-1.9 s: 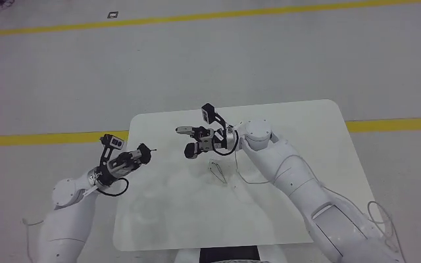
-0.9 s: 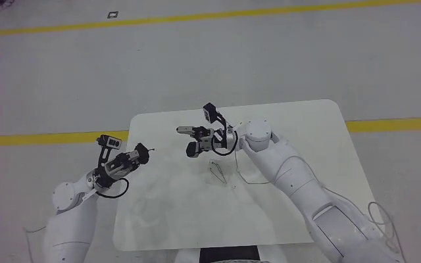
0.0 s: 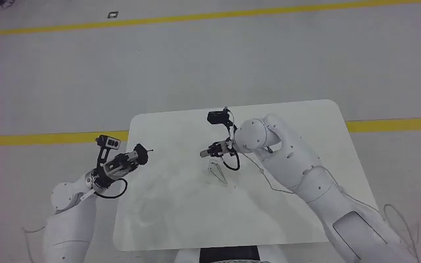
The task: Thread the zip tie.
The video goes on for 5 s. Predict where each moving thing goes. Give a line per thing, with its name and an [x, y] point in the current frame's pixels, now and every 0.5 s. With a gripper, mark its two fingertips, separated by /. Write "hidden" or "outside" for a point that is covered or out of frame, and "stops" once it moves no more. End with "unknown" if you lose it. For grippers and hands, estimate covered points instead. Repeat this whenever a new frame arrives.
black zip tie: [216, 176] [216, 176] [216, 176] [216, 176] [216, 176] [216, 176] [216, 176] [216, 176] [216, 175] [215, 173] [215, 167]
right gripper: [201, 155]/[212, 152] [202, 163]/[214, 156] [203, 171]/[216, 162] [202, 177]/[215, 165] [210, 171]/[215, 167] [212, 167]/[216, 165] [212, 170]/[217, 167] [212, 171]/[217, 168] [211, 171]/[217, 169] [212, 171]/[216, 170] [212, 162]/[214, 163]

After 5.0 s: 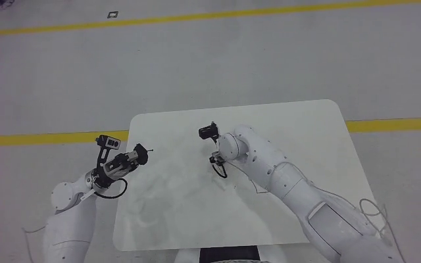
black zip tie: [144, 152] [144, 152] [144, 152] [144, 152] [144, 152] [146, 148] [150, 142] [154, 136] [157, 130] stops
black zip tie: [215, 167] [216, 162] [209, 158] [203, 146] [195, 132] [189, 125] [187, 119] [185, 114] [179, 112] [176, 112] [175, 112]
left gripper: [144, 152]/[145, 155] [144, 152]/[145, 155] [144, 152]/[145, 155] [144, 152]/[145, 155] [144, 152]/[145, 155] [146, 148]/[148, 150] [150, 141]/[151, 143] [153, 135]/[155, 136] [157, 129]/[159, 131] stops
right gripper: [212, 162]/[214, 163] [214, 156]/[216, 157] [208, 152]/[210, 153] [204, 141]/[205, 142] [196, 128]/[198, 129] [191, 121]/[193, 121] [189, 116]/[191, 116] [187, 111]/[189, 110] [181, 109]/[184, 108] [178, 110]/[181, 109] [177, 109]/[180, 108]

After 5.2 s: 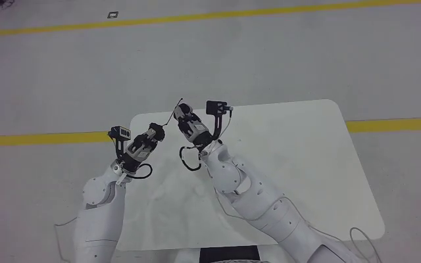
black zip tie: [174, 111] [174, 111] [174, 112] [174, 112] [173, 113] [172, 113] [172, 114] [171, 115] [169, 118] stops
right gripper: [177, 108]/[180, 108] [177, 108]/[180, 107] [177, 109]/[180, 108] [176, 110]/[179, 109] [175, 110]/[178, 110] [175, 111]/[177, 110] [174, 112]/[177, 111] [173, 113]/[176, 112] [171, 115]/[174, 114] stops

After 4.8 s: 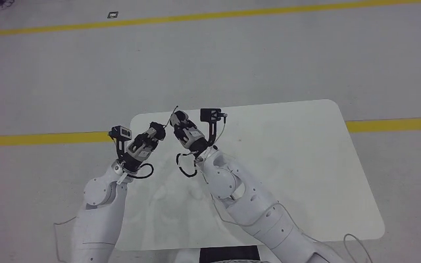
black zip tie: [159, 128] [159, 129] [156, 129] [151, 124] [147, 122] [141, 122] stops
black zip tie: [169, 118] [166, 123] [168, 119] [162, 114] [156, 110] [148, 109] [146, 108] stops
left gripper: [159, 127]/[160, 128] [158, 128]/[160, 129] [155, 127]/[157, 129] [149, 123]/[152, 124] [144, 121]/[147, 122] [140, 121]/[142, 121] stops
right gripper: [172, 115]/[175, 114] [168, 120]/[171, 119] [164, 118]/[179, 116] [171, 118]/[199, 113] [177, 117]/[200, 116] [177, 113]/[177, 132] [180, 110]/[166, 136] [182, 106]/[160, 136] [175, 107]/[155, 132] [165, 110]/[149, 128] [160, 111]/[145, 127]

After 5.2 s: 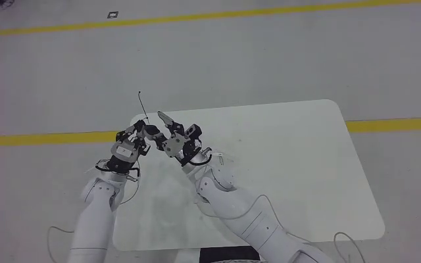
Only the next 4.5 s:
black zip tie: [143, 108] [142, 108] [149, 115] [155, 122] [162, 129] [161, 127] [160, 127] [160, 127] [163, 129] [166, 131]
right gripper: [158, 112]/[144, 127] [155, 113]/[145, 123] [159, 119]/[152, 126] [163, 124]/[158, 130] [167, 130]/[165, 133] [199, 114]/[186, 127] [234, 100]/[204, 120] [249, 92]/[215, 112] [261, 85]/[224, 106] [264, 85]/[225, 105]

